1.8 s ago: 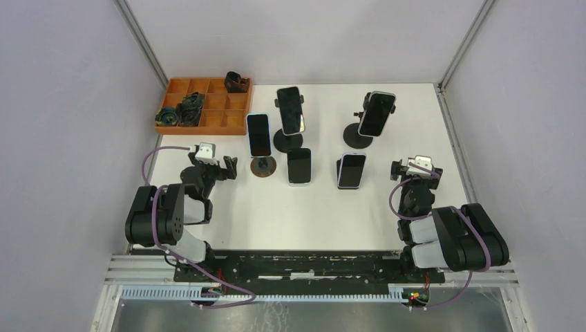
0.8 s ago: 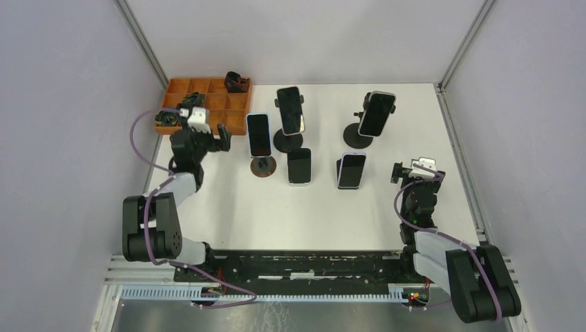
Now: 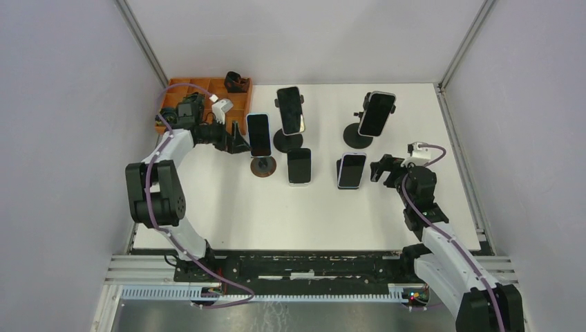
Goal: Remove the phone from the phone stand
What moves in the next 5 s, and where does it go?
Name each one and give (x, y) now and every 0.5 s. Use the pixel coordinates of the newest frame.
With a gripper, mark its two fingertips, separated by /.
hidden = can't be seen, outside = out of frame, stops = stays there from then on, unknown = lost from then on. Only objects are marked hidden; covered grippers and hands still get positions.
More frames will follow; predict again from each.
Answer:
phone in light blue case: (259, 135) (259, 135) (260, 134) (256, 143) (248, 156) (254, 167) (260, 172) (280, 160) (276, 157) (267, 157) (267, 154)
grey stand with round wooden base: (262, 151) (262, 151) (263, 151) (255, 160) (245, 171) (251, 183) (258, 189) (273, 180) (265, 181) (256, 182) (252, 179)
robot's left gripper: (238, 143)/(251, 148) (250, 143)/(260, 148) (258, 143)/(260, 145) (257, 151)/(257, 152) (246, 167)/(246, 168) (251, 181)/(251, 182) (252, 173)/(254, 192) (252, 164)/(254, 187) (256, 160)/(258, 184) (259, 167)/(258, 188) (258, 179)/(258, 179)
robot's right gripper: (372, 163)/(396, 166) (362, 163)/(385, 161) (346, 164)/(367, 158) (324, 167)/(342, 157) (273, 171)/(285, 156) (253, 175)/(257, 166) (258, 179)/(258, 177) (282, 163)/(282, 161) (273, 162)/(273, 160) (263, 163)/(262, 161) (261, 156)/(261, 154)

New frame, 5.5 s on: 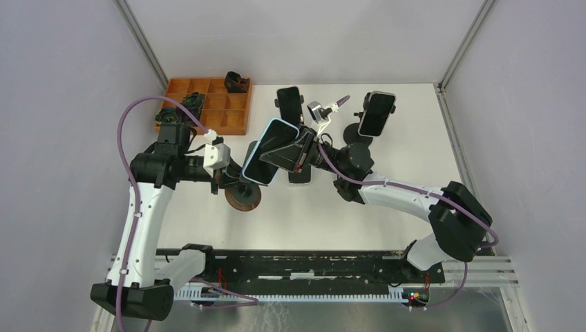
phone in light blue case: (270, 151) (277, 152) (282, 150) (294, 150) (266, 193) (246, 217) (244, 219) (247, 220) stops
grey stand with round wooden base: (251, 176) (252, 175) (251, 170) (239, 153) (234, 144) (231, 142) (231, 145) (232, 148) (233, 149) (235, 156) (239, 166)
robot's left gripper: (255, 179)/(255, 179) (257, 180)/(257, 180) (256, 175)/(256, 175) (243, 157)/(243, 157) (238, 147)/(238, 147) (235, 146)/(235, 146) (236, 150)/(236, 150) (236, 153)/(236, 153) (237, 153)/(237, 153) (238, 158)/(238, 158) (244, 169)/(244, 169)
robot's right gripper: (260, 155)/(259, 152) (264, 151)/(264, 149) (273, 144)/(274, 142) (287, 143)/(287, 142) (260, 191)/(261, 190) (232, 218)/(234, 217) (231, 218)/(242, 215) (239, 203)/(258, 197) (245, 182)/(261, 172) (260, 160)/(268, 148) (249, 151)/(251, 145)

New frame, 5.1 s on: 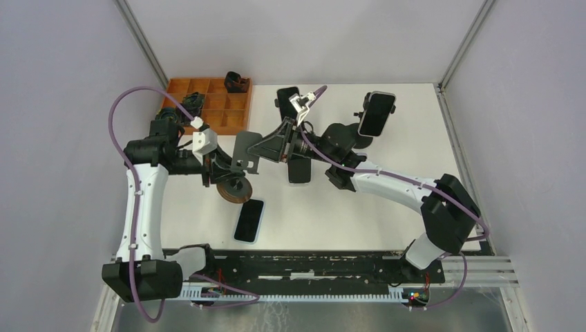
grey stand with round wooden base: (240, 168) (264, 174) (265, 177) (255, 171) (248, 167) (243, 162) stops
robot's left gripper: (245, 168)/(245, 173) (243, 159)/(245, 182) (247, 161)/(247, 166) (245, 162)/(245, 162) (241, 158)/(241, 158) (239, 152)/(239, 154) (234, 147)/(234, 156) (231, 132)/(232, 153) (231, 135)/(233, 160) (236, 153)/(239, 176) (238, 161)/(241, 182)
robot's right gripper: (248, 149)/(248, 147) (251, 156)/(251, 156) (250, 161)/(250, 161) (263, 167)/(273, 153) (295, 174)/(310, 159) (301, 181)/(318, 168) (300, 183)/(318, 172) (298, 180)/(317, 169) (295, 173)/(314, 163) (290, 169)/(302, 162) (293, 168)/(299, 165)

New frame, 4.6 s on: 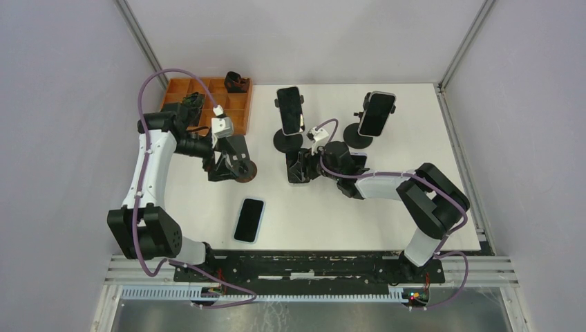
black phone: (298, 166) (297, 169) (290, 179) (276, 193) (273, 194) (282, 185) (280, 192) (274, 184) (269, 182) (272, 178) (276, 174)
silver phone stand: (299, 173) (296, 177) (287, 188) (270, 204) (267, 206) (268, 199) (266, 207) (261, 202) (257, 200) (256, 196) (255, 194)
robot's left gripper: (236, 154)/(240, 176) (238, 161)/(241, 182) (245, 168)/(246, 189) (258, 181)/(255, 200) (260, 183)/(256, 205) (258, 178)/(254, 202) (258, 174)/(254, 199) (263, 179)/(258, 205) (261, 187)/(260, 195) (262, 188)/(261, 190) (260, 187)/(259, 189)
robot's right gripper: (291, 169)/(301, 163) (293, 168)/(299, 165) (286, 182)/(291, 179) (272, 198)/(274, 194) (270, 199)/(270, 194) (278, 189)/(276, 185) (277, 196)/(274, 192) (270, 190)/(267, 186) (265, 185)/(262, 182) (267, 178)/(266, 176) (272, 171)/(271, 170)

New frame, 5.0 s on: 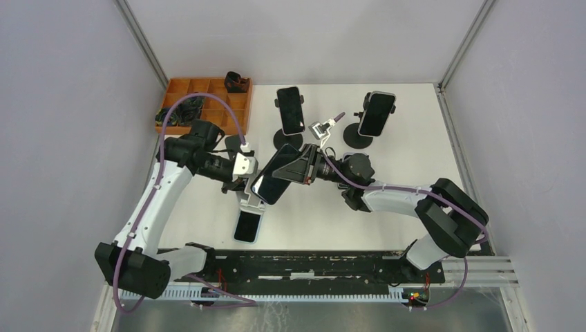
black phone: (277, 173) (296, 170) (285, 219) (280, 218) (276, 218) (271, 218) stops
silver phone stand: (255, 194) (254, 185) (255, 181) (257, 182) (258, 184) (258, 186) (257, 188) (256, 191) (257, 197) (278, 190) (275, 196)
robot's left gripper: (260, 187)/(259, 189) (252, 176)/(252, 178) (255, 175)/(255, 177) (257, 178)/(257, 180) (259, 180)/(259, 182) (260, 182)/(260, 184) (261, 186)/(261, 188) (260, 188)/(260, 190) (261, 178)/(258, 197) (259, 179)/(255, 202) (267, 174)/(264, 194)
robot's right gripper: (273, 171)/(272, 170) (293, 165)/(293, 165) (279, 219)/(281, 219) (264, 208)/(279, 209) (276, 206)/(295, 204) (269, 218)/(284, 214) (274, 196)/(281, 186) (264, 198)/(264, 194) (263, 198)/(263, 198) (285, 192)/(285, 192) (281, 198)/(281, 198)

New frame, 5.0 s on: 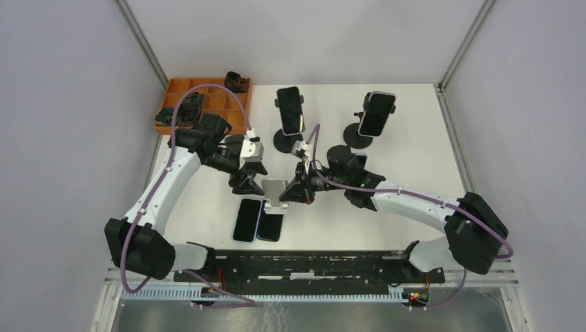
silver phone stand: (275, 196) (273, 196) (271, 196) (275, 186) (278, 176) stops
phone in lavender case: (352, 171) (352, 171) (352, 171) (352, 171) (352, 171) (352, 171) (352, 171) (352, 171) (347, 172) (343, 174) (324, 187)
black folding phone stand: hidden hidden hidden (347, 174) (347, 174) (347, 174) (347, 174) (347, 174) (343, 177) (340, 180) (319, 197)
robot's left gripper: (267, 175)/(265, 194) (268, 182)/(265, 193) (267, 185)/(267, 186) (270, 175)/(270, 176) (277, 163)/(277, 164) (276, 156)/(276, 170) (271, 144)/(272, 166) (250, 116)/(263, 139) (246, 133)/(261, 152) (248, 159)/(259, 180) (255, 163)/(261, 189)
robot's right gripper: (280, 197)/(280, 197) (277, 196)/(277, 196) (278, 197)/(278, 196) (294, 180)/(307, 165) (329, 181)/(348, 171) (357, 184)/(378, 184) (352, 177)/(371, 176) (345, 172)/(360, 169) (341, 175)/(350, 173) (337, 180)/(341, 178) (320, 192)/(321, 190)

